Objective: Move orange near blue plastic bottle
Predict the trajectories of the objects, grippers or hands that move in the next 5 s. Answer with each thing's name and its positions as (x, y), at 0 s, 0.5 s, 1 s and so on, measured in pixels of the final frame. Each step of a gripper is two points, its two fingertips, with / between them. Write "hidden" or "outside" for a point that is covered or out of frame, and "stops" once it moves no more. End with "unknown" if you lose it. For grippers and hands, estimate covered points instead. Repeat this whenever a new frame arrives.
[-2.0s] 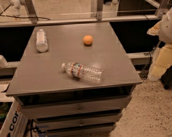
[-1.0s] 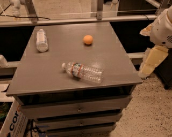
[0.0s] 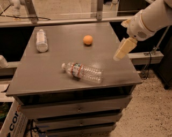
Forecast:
robot gripper with yellow fingers: (116, 59)/(122, 24) (110, 55)/(117, 23) (107, 56)/(115, 24) (99, 54)/(108, 25) (91, 53)/(101, 27) (87, 52)/(98, 29) (84, 51)/(95, 31) (82, 49)/(94, 32) (81, 47)/(92, 33) (84, 44)/(88, 36) (84, 43)/(87, 36)

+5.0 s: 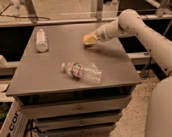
orange: (87, 39) (78, 36) (72, 35) (66, 35) (61, 35) (56, 36) (53, 39) (51, 42) (50, 44) stops
robot gripper with yellow fingers: (84, 43)/(87, 36) (76, 40)/(78, 33) (69, 39)/(72, 32) (63, 39)/(66, 32) (58, 39)/(61, 32) (53, 40)/(56, 33) (50, 43)/(53, 36) (48, 45)/(51, 38) (47, 48)/(50, 41) stops

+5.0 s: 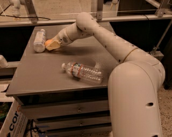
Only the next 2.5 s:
robot gripper with yellow fingers: (47, 48)/(50, 40) (47, 50)/(54, 38) (48, 52)/(58, 34) (53, 49)/(63, 30) (63, 45)/(73, 26) (71, 42)/(81, 23)

